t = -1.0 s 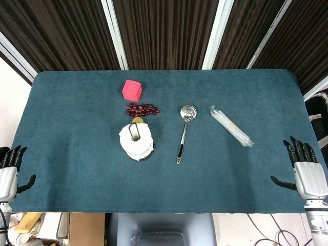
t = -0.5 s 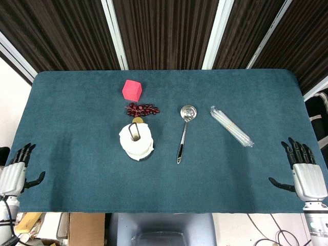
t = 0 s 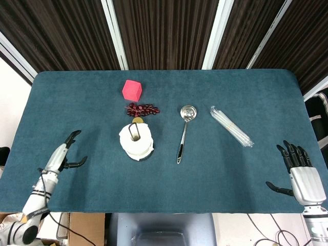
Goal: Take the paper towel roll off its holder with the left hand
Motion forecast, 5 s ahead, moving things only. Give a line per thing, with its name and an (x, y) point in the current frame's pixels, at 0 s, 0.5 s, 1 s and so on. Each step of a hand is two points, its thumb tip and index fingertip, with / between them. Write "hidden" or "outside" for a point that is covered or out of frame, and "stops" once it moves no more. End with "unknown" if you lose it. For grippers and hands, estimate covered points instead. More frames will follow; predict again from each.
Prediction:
white paper towel roll: (137, 141) (137, 141) (138, 142) (141, 143) (141, 141) (132, 131) (120, 111) (102, 98) (71, 103) (55, 130) (58, 150)
black wire towel holder: (139, 143) (139, 143) (139, 143) (141, 142) (142, 141) (137, 137) (127, 131) (124, 130) stops
left robot hand: (86, 157)/(80, 131) (111, 152)/(106, 128) (127, 154)/(124, 129) (135, 153)/(132, 126) (135, 149)/(131, 125) (126, 140)/(121, 116) (114, 124)/(107, 96) (97, 113)/(88, 81) (67, 118)/(56, 87) (54, 142)/(41, 116) (59, 159)/(46, 139)
right robot hand: (266, 182)/(277, 145) (268, 182)/(280, 145) (268, 181)/(281, 144) (269, 180)/(283, 143) (270, 179)/(285, 142) (269, 180)/(283, 143) (268, 181)/(282, 143) (268, 181)/(282, 143) (267, 181)/(280, 143) (266, 181)/(278, 144) (265, 182)/(276, 145)

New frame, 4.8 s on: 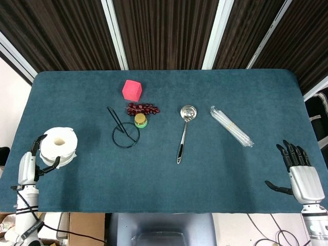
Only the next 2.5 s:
white paper towel roll: (59, 147) (58, 154) (55, 156) (53, 158) stops
left robot hand: (59, 157)/(47, 135) (58, 162)/(45, 143) (54, 165)/(40, 145) (48, 167)/(34, 144) (39, 164)/(31, 137) (35, 169)/(34, 141)

